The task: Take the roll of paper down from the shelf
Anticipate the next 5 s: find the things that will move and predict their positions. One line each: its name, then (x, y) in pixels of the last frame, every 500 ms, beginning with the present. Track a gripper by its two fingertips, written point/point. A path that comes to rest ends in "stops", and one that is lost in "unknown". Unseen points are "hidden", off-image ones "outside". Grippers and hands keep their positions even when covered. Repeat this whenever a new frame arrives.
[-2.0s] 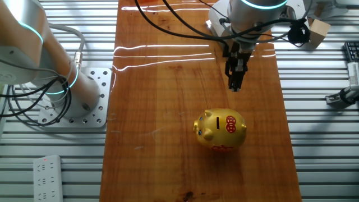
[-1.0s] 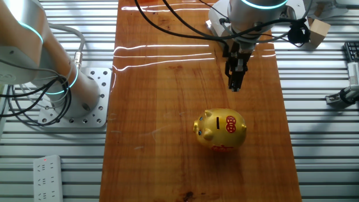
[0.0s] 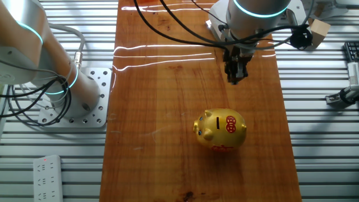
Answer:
gripper: (227, 66)/(230, 81) (229, 73)/(229, 73) (229, 73)/(229, 73) (229, 72)/(229, 72) (228, 72)/(228, 72) (232, 61)/(232, 61) (236, 41)/(236, 41) (236, 28)/(236, 28) (238, 14)/(238, 14) outside outside

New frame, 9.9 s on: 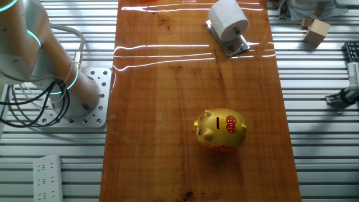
gripper: outside outside (232, 1)/(232, 1) (232, 5)/(232, 5) (232, 6)/(232, 6) (231, 6)/(231, 6) (231, 6)/(232, 6) (225, 8)/(236, 4) (220, 8)/outside (218, 11)/(243, 1) (217, 14)/(241, 5)

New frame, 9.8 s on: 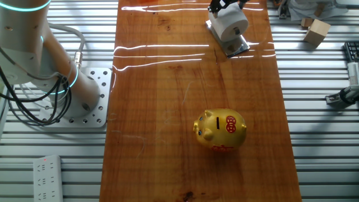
gripper: (214, 17)/(239, 9) (215, 18)/(239, 8) (216, 18)/(239, 8) (216, 18)/(239, 9) (217, 17)/(237, 10) (217, 18)/(237, 11) (218, 18)/(237, 11) (219, 18)/(238, 11) (219, 18)/(239, 10) (220, 19)/(239, 12) (222, 20)/(241, 12)

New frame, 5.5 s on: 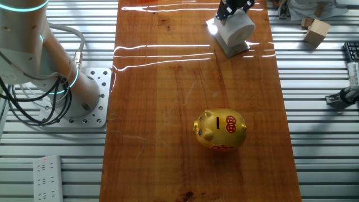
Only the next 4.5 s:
white paper roll: (235, 26) (236, 28) (237, 30) stops
gripper: (223, 24)/(242, 15) (224, 26)/(243, 17) (225, 27)/(244, 19) (225, 29)/(244, 20) stops

